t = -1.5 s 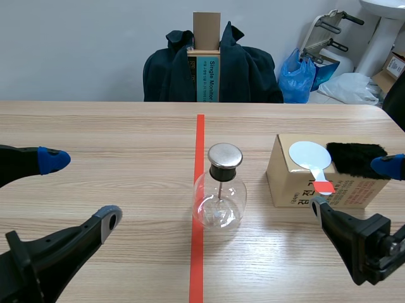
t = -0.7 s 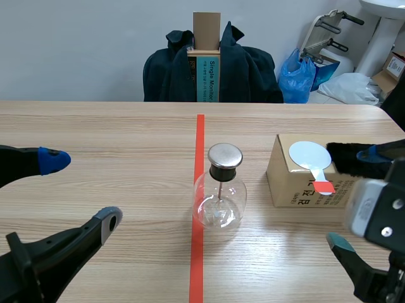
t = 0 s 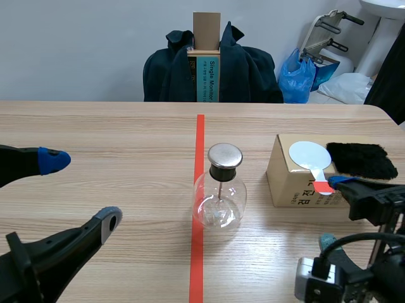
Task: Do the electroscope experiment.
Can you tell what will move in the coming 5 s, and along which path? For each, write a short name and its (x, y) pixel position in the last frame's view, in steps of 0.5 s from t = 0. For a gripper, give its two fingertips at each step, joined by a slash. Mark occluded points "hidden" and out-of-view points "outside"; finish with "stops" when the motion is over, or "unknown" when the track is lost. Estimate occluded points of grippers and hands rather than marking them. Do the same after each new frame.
white round paddle with red-taped handle: (313, 162) (313, 162) (313, 162) (328, 116) (344, 69) (359, 23) hidden (321, 0) (306, 34) (279, 92) (255, 131)
robot's left gripper: (63, 161)/(110, 205) (63, 161)/(110, 206) (63, 161)/(110, 206) (63, 161)/(110, 206) (63, 159)/(110, 204) (72, 181)/(80, 188) (115, 184)/(115, 184) (161, 202)/(161, 202) (164, 203)/(164, 203) stops
robot's right gripper: (320, 236)/(330, 185) (306, 210)/(321, 163) (309, 208)/(325, 161) (317, 193)/(322, 178) (330, 160)/(330, 159) (372, 54)/(373, 53) outside outside (282, 70)/(282, 69) (281, 138)/(281, 137) (277, 150)/(277, 149)

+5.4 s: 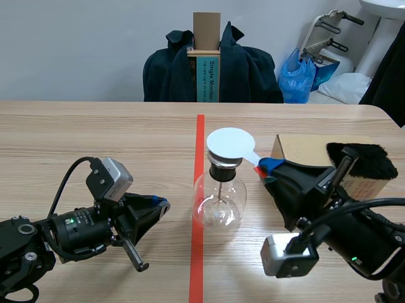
white round paddle with red-taped handle: (237, 148) (227, 154) (248, 143) (264, 135) (262, 137) (239, 150) (246, 148) (300, 122) (354, 97) hidden hidden
robot's left gripper: (165, 203)/(165, 203) (165, 203)/(165, 203) (165, 203)/(165, 203) (165, 203)/(165, 203) (164, 203)/(164, 203) (164, 203)/(164, 203) (164, 203)/(164, 203) (164, 203)/(164, 203) (164, 203)/(164, 203) (164, 204)/(164, 204) (121, 208)/(121, 208)
robot's right gripper: (262, 169)/(262, 168) (254, 175)/(255, 174) (262, 170)/(262, 169) (293, 152)/(294, 151) (275, 161)/(275, 160) (254, 177)/(254, 176) (253, 178)/(253, 177) (286, 154)/(286, 153) (371, 124)/(372, 123) outside outside

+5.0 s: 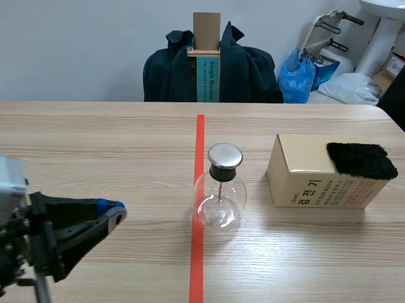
white round paddle with red-taped handle: hidden hidden (401, 110) (386, 142) (372, 168) (368, 167) (358, 164) (348, 163) (339, 162) (336, 164) (352, 165)
robot's left gripper: (121, 208)/(121, 208) (77, 178)/(111, 246) stops
robot's right gripper: outside outside outside (387, 180)/(388, 180) (380, 196)/(381, 195) (381, 196)/(381, 195) (365, 192)/(366, 192) (378, 186)/(379, 185) (358, 179)/(359, 178) (389, 177)/(389, 176) (385, 181)/(386, 180)

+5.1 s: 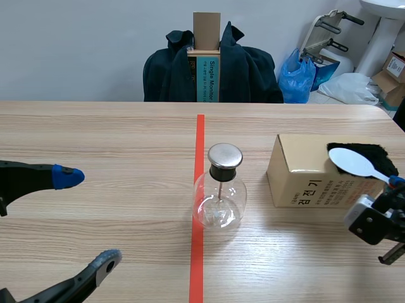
white round paddle with red-taped handle: (358, 165) (340, 155) hidden hidden hidden hidden (261, 84) (267, 116) (268, 136) (246, 136) (229, 146)
robot's left gripper: (76, 178)/(110, 245) (76, 178)/(110, 245) (76, 178)/(110, 245) (104, 204)/(104, 204) (162, 200)/(162, 200) (170, 208)/(170, 208) stops
robot's right gripper: (393, 183)/(394, 182) (374, 166)/(375, 166) outside outside outside outside (309, 61)/(310, 60) (299, 129)/(299, 128) (299, 148)/(299, 147) (278, 145)/(279, 144) (262, 151)/(262, 150)

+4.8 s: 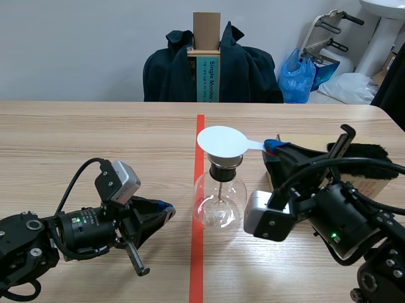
white round paddle with red-taped handle: (231, 143) (226, 150) (246, 145) (262, 139) (248, 146) (230, 153) (238, 150) (266, 137) (270, 136) (249, 142) (246, 143)
robot's right gripper: (265, 149)/(266, 148) (261, 154)/(261, 153) (279, 151)/(279, 150) (297, 145)/(297, 144) (279, 149)/(280, 148) (264, 155)/(264, 155) (270, 153)/(270, 152) (307, 142)/(308, 142) (314, 142)/(315, 141) (282, 147)/(282, 146) (279, 148)/(279, 147)

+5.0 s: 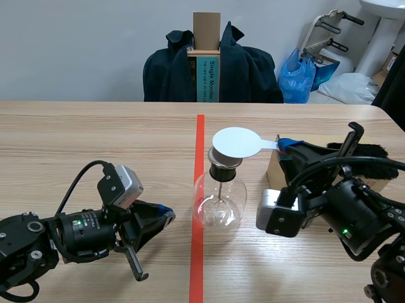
white round paddle with red-taped handle: (246, 143) (246, 143) (244, 144) (249, 142) (269, 136) (255, 141) (241, 147) (234, 149) (240, 146) (261, 139) (282, 133)
robot's right gripper: (279, 148)/(279, 147) (279, 148)/(279, 147) (279, 148)/(279, 147) (277, 149)/(278, 148) (311, 142)/(311, 141) (318, 141)/(318, 140) (277, 149)/(277, 148) (268, 152)/(269, 151) (270, 151)/(270, 151) (301, 143)/(301, 142) (307, 142)/(308, 141)

